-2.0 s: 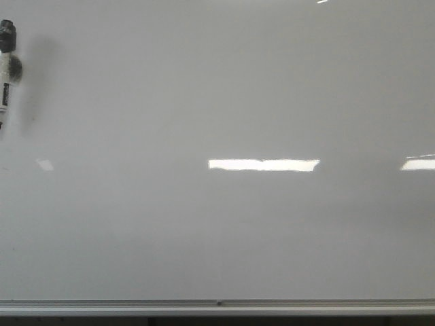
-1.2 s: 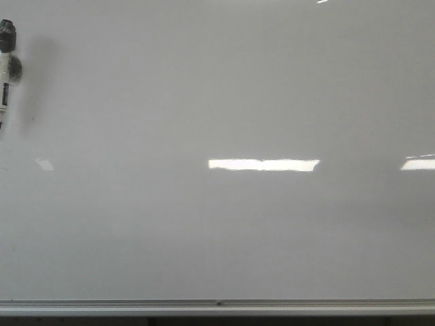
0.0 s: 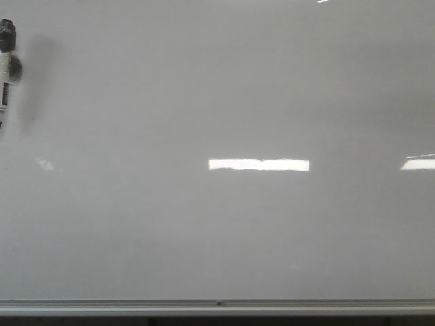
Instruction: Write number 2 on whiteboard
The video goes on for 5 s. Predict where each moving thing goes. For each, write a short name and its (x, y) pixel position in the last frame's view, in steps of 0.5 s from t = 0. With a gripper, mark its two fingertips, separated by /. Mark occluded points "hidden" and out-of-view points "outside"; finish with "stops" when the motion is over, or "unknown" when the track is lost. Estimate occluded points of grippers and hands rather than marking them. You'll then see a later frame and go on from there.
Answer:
black-and-white marker with taped magnet: (5, 73) (5, 73) (5, 73) (5, 73) (5, 73) (5, 72) (4, 72) (3, 65) (14, 24) (89, 53) (203, 58)
left gripper: outside outside outside outside outside (28, 90)/(16, 88) (29, 82)/(15, 94) (30, 75)/(14, 99) outside (68, 106)/(79, 91) (174, 119)/(189, 102)

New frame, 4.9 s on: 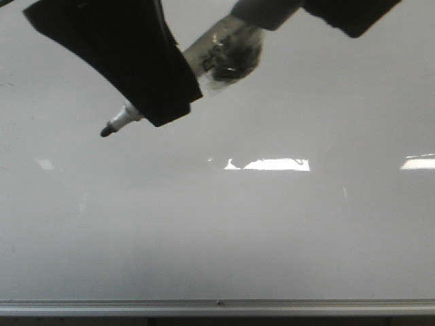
black-and-white marker with taped magnet: (203, 58) (206, 61) (209, 63) (241, 65) (338, 40) (412, 12) (399, 12) (379, 39) (392, 73) (406, 79) (413, 53)
left gripper: (173, 119)/(188, 101) (177, 120)/(192, 103) (181, 122)/(196, 106) (173, 130)/(190, 112) outside outside outside outside outside outside outside
right gripper: (345, 31)/(311, 11) (322, 39)/(287, 18) (298, 47)/(263, 26) (299, 54)/(262, 34) outside outside outside (397, 36)/(401, 49) (412, 77)/(419, 87) (427, 84)/(430, 93) outside

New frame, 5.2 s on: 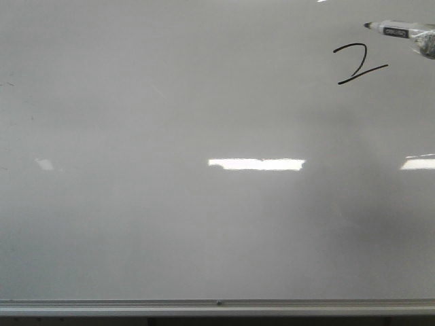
black-and-white marker with taped magnet: (414, 33) (335, 121) (333, 117) (328, 121) (222, 66) (109, 1) hidden (3, 20) (3, 45) (3, 70) (3, 76)
left gripper: outside (148, 62)/(166, 33) (289, 210)/(313, 184) (281, 180)/(300, 159) (197, 100)/(199, 88) (109, 19)/(94, 16) outside (1, 35)/(0, 31) outside outside outside
right gripper: outside (419, 114)/(413, 95) (411, 107)/(405, 87) (410, 111)/(402, 89) outside outside outside outside outside outside outside

